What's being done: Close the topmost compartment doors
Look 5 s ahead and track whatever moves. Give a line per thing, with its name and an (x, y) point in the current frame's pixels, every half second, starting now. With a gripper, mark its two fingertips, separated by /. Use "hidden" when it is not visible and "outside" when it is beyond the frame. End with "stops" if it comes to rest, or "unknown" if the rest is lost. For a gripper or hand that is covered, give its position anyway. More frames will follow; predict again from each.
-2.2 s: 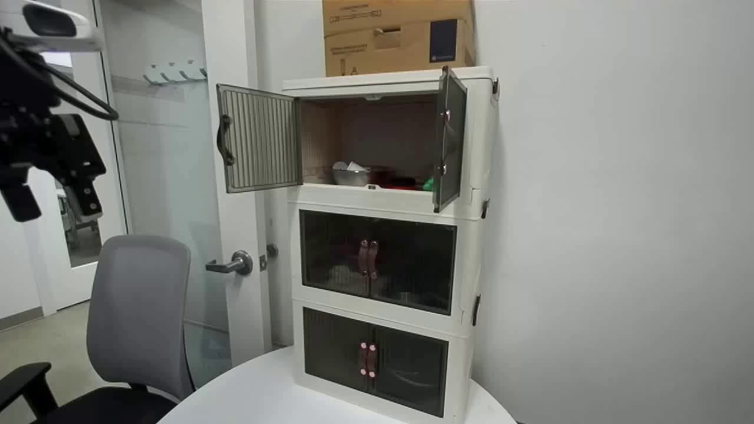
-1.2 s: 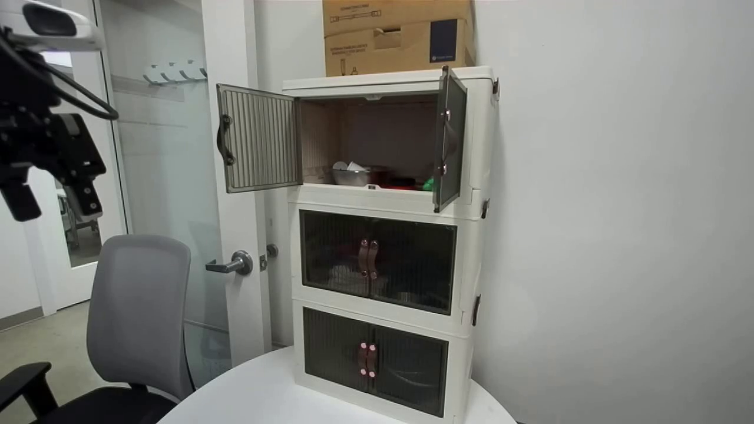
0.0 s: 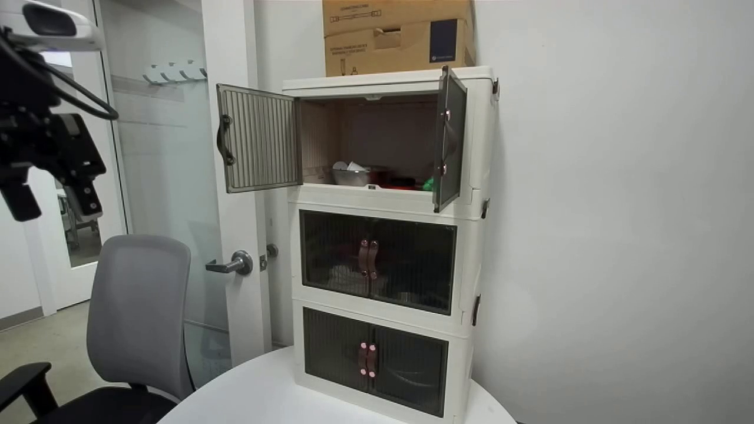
ribbed smoky cabinet door with brown handle: (259, 139) (259, 139) (259, 139) (259, 139) (259, 139) (259, 139) (259, 139) (259, 139) (259, 139) (284, 140) (317, 142)
gripper: (89, 220)/(33, 219) (89, 220)/(33, 219) (101, 193)/(49, 202) (120, 110)/(82, 135) (155, 48)/(126, 78) (210, 54)/(187, 81) (216, 71)/(198, 92) (225, 69)/(210, 92) (233, 75)/(220, 98) (274, 88)/(262, 112) (344, 112)/(326, 135)

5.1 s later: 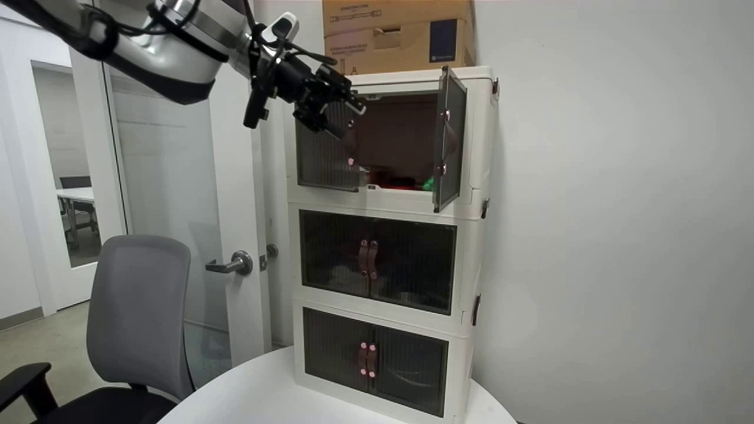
ribbed smoky cabinet door with brown handle: (450, 140) (450, 140) (450, 140) (450, 140) (450, 140) (450, 140) (450, 140) (450, 140) (449, 140) (444, 141) (433, 142)
gripper: (364, 114)/(343, 136) (405, 109)/(375, 130) (395, 100)/(358, 116) (401, 52)/(353, 76) (437, 12)/(368, 38) (490, 14)/(406, 38) (469, 66)/(388, 71) (473, 103)/(399, 107) (440, 115)/(379, 123) (420, 125)/(363, 135) (424, 120)/(372, 137)

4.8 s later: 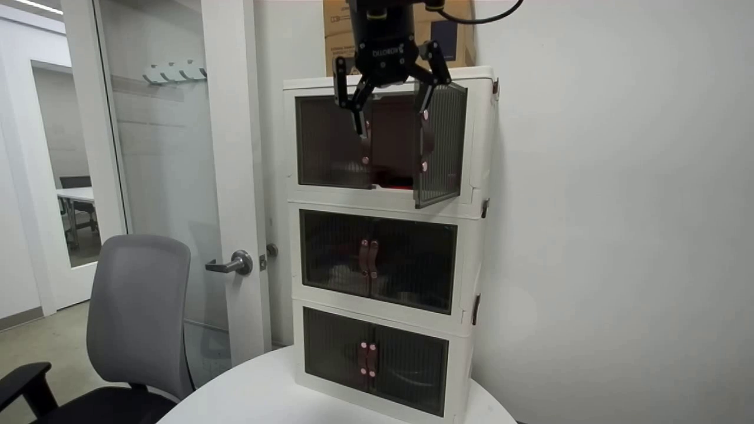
ribbed smoky cabinet door with brown handle: (441, 141) (421, 143) stops
gripper: (422, 125)/(367, 138) (411, 126)/(366, 145) (407, 124)/(367, 144) (410, 123)/(371, 141) (408, 122)/(370, 138) (406, 120)/(369, 135) (405, 121)/(368, 135) (402, 119)/(365, 130) (395, 110)/(358, 118) (399, 114)/(362, 121) (401, 120)/(366, 127)

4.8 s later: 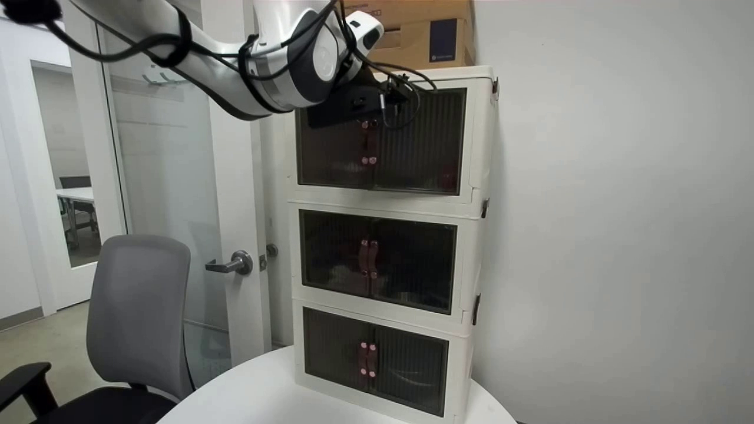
gripper: (401, 116)/(365, 123) (401, 130)/(365, 137) (390, 149)/(354, 154) (384, 177)/(348, 181) (390, 187)/(353, 193) (376, 161)/(340, 166) (375, 150)/(339, 153) (394, 145)/(358, 147) (397, 147)/(361, 149) (401, 147)/(366, 152) (402, 148)/(368, 156)

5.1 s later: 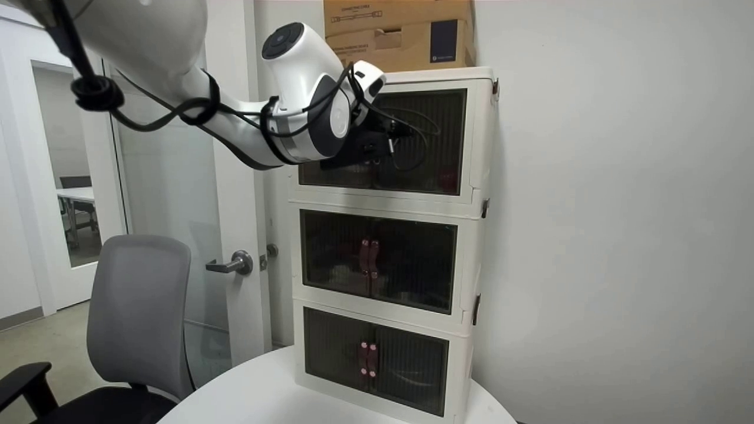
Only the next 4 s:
gripper: (402, 148)/(368, 156) (402, 149)/(367, 157) (399, 150)/(365, 157) (381, 160)/(344, 162) (399, 158)/(358, 162) (405, 161)/(359, 164) (368, 170)/(320, 169) (344, 209)/(302, 220) (321, 211)/(281, 219)

